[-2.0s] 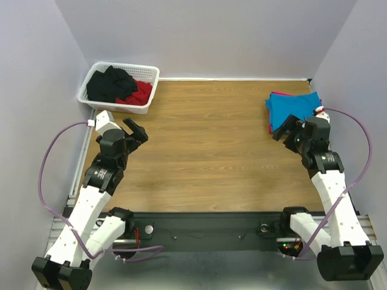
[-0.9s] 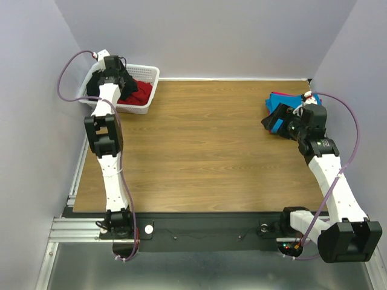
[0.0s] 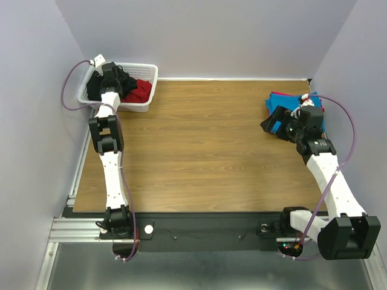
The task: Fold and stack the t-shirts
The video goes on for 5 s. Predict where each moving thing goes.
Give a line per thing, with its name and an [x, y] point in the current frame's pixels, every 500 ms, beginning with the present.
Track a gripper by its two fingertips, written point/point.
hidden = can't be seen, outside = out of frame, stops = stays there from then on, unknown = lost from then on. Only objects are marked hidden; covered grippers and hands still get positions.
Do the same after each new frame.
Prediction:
black t-shirt: [111, 83] [111, 83] [111, 83] [111, 83] [111, 83] [111, 84] [115, 77] [129, 38] [165, 94] [190, 135] [190, 135]
robot's left gripper: [109, 81]/[119, 73] [71, 16]/[83, 5] [90, 22]/[106, 12] [109, 69]/[124, 59] [106, 83]/[120, 74] [111, 77]/[111, 77] [110, 61]/[110, 61] [118, 7]/[118, 7] [163, 42]/[177, 42] [162, 128]/[179, 123] [145, 166]/[162, 155]
robot's right gripper: [261, 123]/[278, 130] [260, 123]/[276, 129] [260, 122]/[277, 128] [259, 123]/[275, 129] [257, 125]/[274, 131] [258, 123]/[274, 129] [257, 124]/[273, 129] [257, 124]/[272, 129] [265, 129]/[282, 136] [252, 139]/[270, 145] [223, 142]/[241, 142]

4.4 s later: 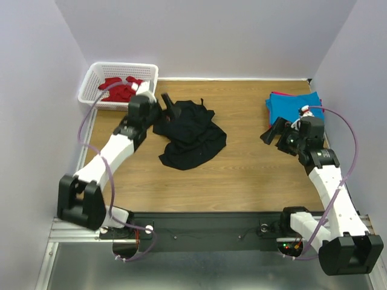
black t-shirt: [190, 135] [190, 135] [190, 135] [190, 135] [192, 134] [197, 131] [201, 120] [204, 109] [207, 89] [209, 89] [213, 136]
robot's left gripper: [163, 115]/[180, 110] [145, 163]/[162, 153] [155, 164]/[167, 157] [164, 160]/[166, 159] [165, 159]/[165, 159] [164, 137]/[164, 137] [137, 92]/[137, 92] [131, 68]/[131, 68] [148, 23]/[148, 23] [147, 99]/[147, 99] [152, 169]/[163, 162]
robot's right gripper: [260, 136]/[277, 143] [226, 146]/[245, 147] [221, 138]/[238, 137] [219, 137]/[235, 137] [218, 136]/[228, 134] [225, 121]/[225, 121] [251, 73]/[251, 73] [253, 49]/[253, 49] [241, 12]/[241, 12] [259, 90]/[259, 90] [245, 165]/[259, 172]

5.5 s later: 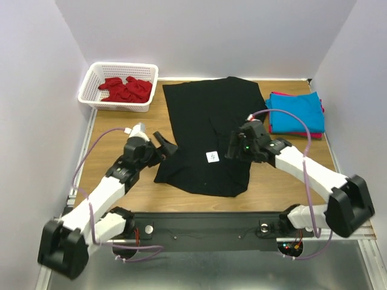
black t-shirt: [213, 136] [213, 136] [207, 132] [199, 126] [200, 125] [200, 125] [204, 131] [206, 133] stops
robot's left gripper: [162, 154]/[176, 146] [185, 161]/[200, 155] [211, 212]/[226, 208] [231, 195]/[246, 193] [182, 150]/[198, 143] [145, 158]/[159, 145] [139, 161]/[153, 148] [149, 172]/[163, 160] [153, 178]/[169, 168] [161, 175]/[170, 171] [165, 175]/[165, 175]
robot's right gripper: [228, 155]/[247, 158] [220, 165]/[238, 167] [218, 157]/[237, 159] [209, 131]/[225, 128] [217, 118]/[232, 113] [172, 144]/[186, 135] [188, 157]/[203, 149] [192, 155]/[209, 149] [226, 130]/[245, 136] [242, 135]/[261, 144] [247, 143]/[266, 152]

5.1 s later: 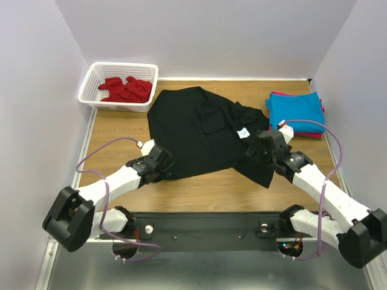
black t-shirt: [205, 135] [205, 135] [205, 133] [205, 130] [204, 127] [210, 144] [215, 164] [220, 168] [211, 168] stops
robot's left gripper: [165, 174]/[165, 174] [165, 173]/[165, 173] [164, 173]/[164, 173] [164, 174]/[164, 174] [166, 149]/[166, 149] [131, 101]/[131, 101] [90, 113]/[90, 113] [119, 102]/[119, 102] [146, 119]/[146, 119] [150, 105]/[150, 105] [150, 120]/[150, 120]
robot's right gripper: [250, 150]/[269, 159] [257, 175]/[275, 185] [262, 180]/[274, 189] [264, 180]/[267, 182] [272, 137]/[272, 137] [341, 74]/[341, 74] outside [356, 71]/[356, 71] [263, 98]/[263, 98] [256, 91]/[256, 91] [266, 109]/[266, 109]

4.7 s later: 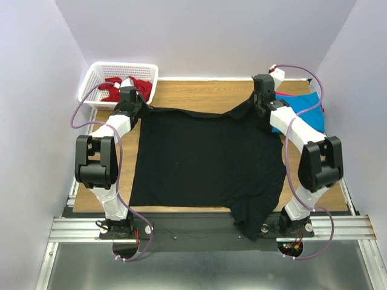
black t-shirt: [209, 163] [211, 169] [212, 173] [212, 173] [212, 174] [211, 171] [207, 165] [202, 157] [198, 151] stops
robot's left gripper: [150, 107]/[150, 107] [148, 129]/[148, 129] [143, 144]/[143, 144] [137, 156]/[146, 148] [137, 144]/[152, 133] [148, 142]/[163, 133] [143, 137]/[157, 127] [133, 131]/[147, 120] [129, 127]/[143, 117] [117, 160]/[131, 145] [123, 179]/[132, 162]
robot's right gripper: [257, 97]/[257, 97] [270, 120]/[270, 120] [271, 148]/[271, 148] [266, 171]/[269, 173] [266, 151]/[278, 158] [264, 147]/[271, 150] [257, 139]/[264, 142] [247, 125]/[254, 127] [241, 119]/[252, 122] [242, 135]/[261, 140] [245, 146]/[263, 153]

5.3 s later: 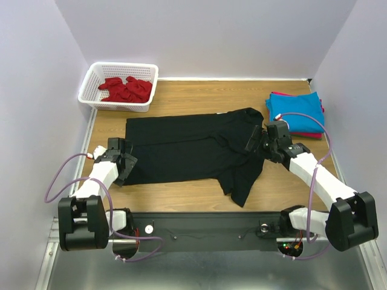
black t-shirt: [198, 151] [198, 151] [198, 151] [198, 151] [198, 151] [199, 151] [199, 151] [199, 151] [198, 150] [198, 146] [200, 141]
robot's left gripper: [123, 180]/[133, 166] [128, 177]/[129, 174] [128, 173]/[128, 173] [129, 172]/[129, 172] [130, 172]/[130, 172] [131, 172]/[131, 172] [133, 171]/[133, 171] [135, 172]/[135, 172] [135, 172]/[135, 172] [134, 161]/[134, 161] [130, 156]/[130, 156]
robot's right gripper: [245, 146]/[263, 154] [246, 148]/[263, 156] [237, 164]/[255, 169] [240, 199]/[257, 203] [240, 200]/[251, 203] [236, 198]/[244, 201] [250, 194]/[250, 194] [260, 198]/[260, 198] [254, 169]/[254, 169] [251, 140]/[251, 140] [249, 123]/[249, 123]

